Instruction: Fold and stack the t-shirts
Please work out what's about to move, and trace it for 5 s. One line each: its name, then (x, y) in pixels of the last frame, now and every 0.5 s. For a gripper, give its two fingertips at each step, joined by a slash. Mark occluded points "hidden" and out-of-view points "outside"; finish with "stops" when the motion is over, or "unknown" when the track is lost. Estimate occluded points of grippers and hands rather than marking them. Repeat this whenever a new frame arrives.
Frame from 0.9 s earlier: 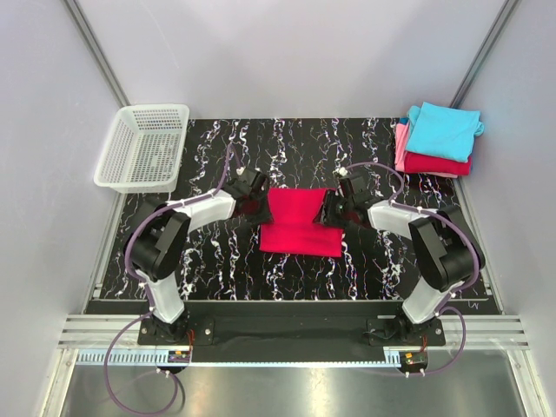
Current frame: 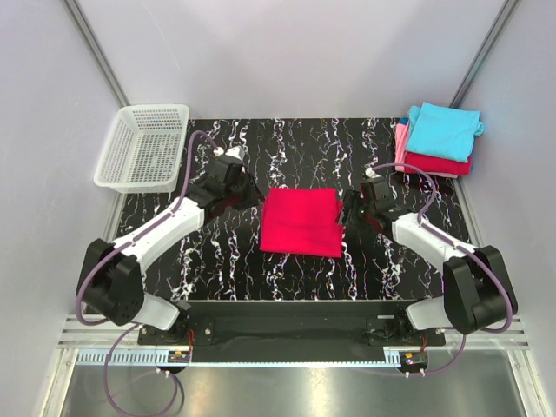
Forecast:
folded red t-shirt: (301, 222) (301, 222) (299, 223) (304, 211) (324, 170) (379, 131) (424, 123) (432, 126) (443, 127) (436, 132) (434, 135)
robot's left gripper: (258, 200)/(263, 199) (251, 198)/(256, 197) (247, 197)/(253, 195) (243, 198)/(249, 196) (243, 203)/(249, 201) (245, 207)/(251, 205) (247, 210)/(253, 208) (248, 210)/(253, 208) (248, 212)/(254, 210) (248, 213)/(254, 212) (232, 209)/(257, 202)
robot's right gripper: (338, 220)/(356, 225) (334, 220)/(348, 227) (328, 219)/(335, 225) (333, 218)/(333, 218) (340, 147)/(340, 147) (395, 100)/(395, 100) (456, 107)/(456, 107) (469, 121)/(469, 121) (485, 121)/(485, 121) (475, 112)/(493, 126) (385, 111)/(409, 119)

